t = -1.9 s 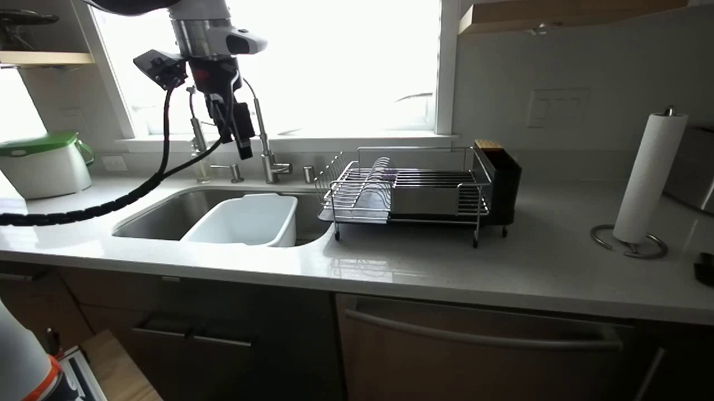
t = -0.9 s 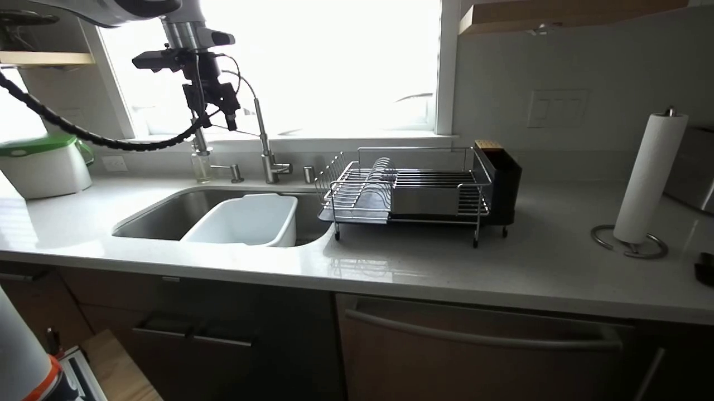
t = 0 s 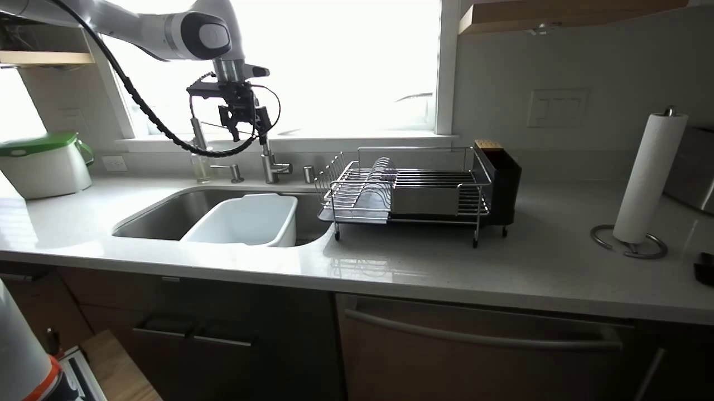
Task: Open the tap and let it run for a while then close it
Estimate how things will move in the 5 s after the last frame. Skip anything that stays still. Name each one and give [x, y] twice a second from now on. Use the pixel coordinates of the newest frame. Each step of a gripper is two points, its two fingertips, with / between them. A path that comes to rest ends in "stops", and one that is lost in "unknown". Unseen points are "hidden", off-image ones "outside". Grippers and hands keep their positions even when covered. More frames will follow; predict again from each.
gripper: [263, 144]/[238, 143] [269, 146]/[245, 146] [275, 156]/[252, 157] [283, 161]/[261, 162] [290, 168]/[268, 170] [296, 169]/[274, 172] [300, 169]/[279, 173] [304, 169]/[282, 173] [295, 168]/[273, 171] [280, 165]/[255, 167] [267, 154]/[241, 153]

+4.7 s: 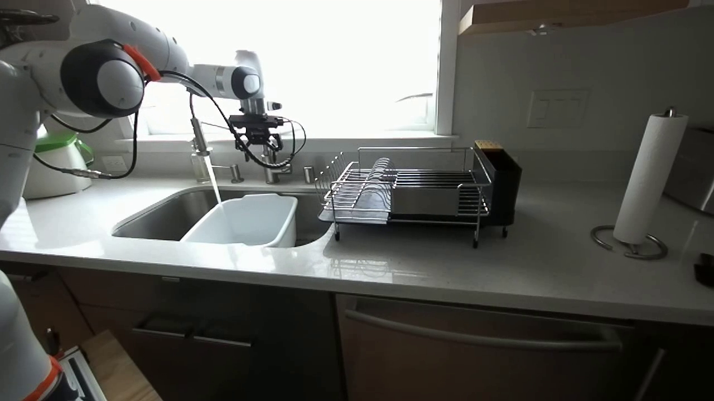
gripper: [274, 161]/[249, 162] [264, 147]/[238, 145] [267, 144]/[242, 143] [274, 148]/[249, 148] [291, 160]/[266, 161] [289, 165]/[266, 165] [287, 170]/[263, 167] [277, 169]/[254, 162] [284, 164]/[261, 159] [288, 170]/[265, 165] [285, 172]/[262, 166]

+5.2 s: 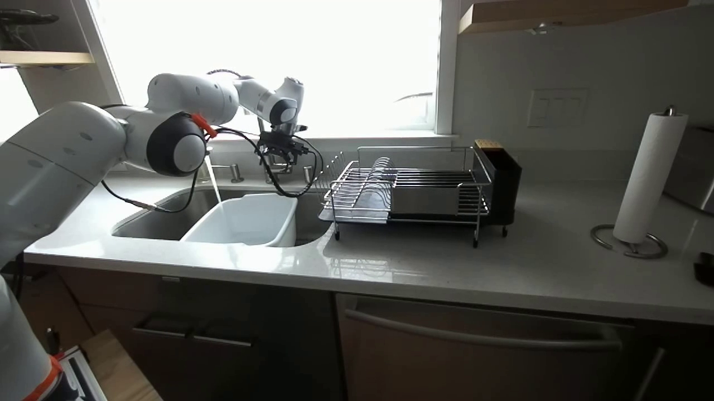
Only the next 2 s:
gripper: [284, 172]/[262, 166] [282, 173]/[259, 166] [282, 169]/[259, 162] [281, 153]/[256, 149] [269, 132]/[243, 131]

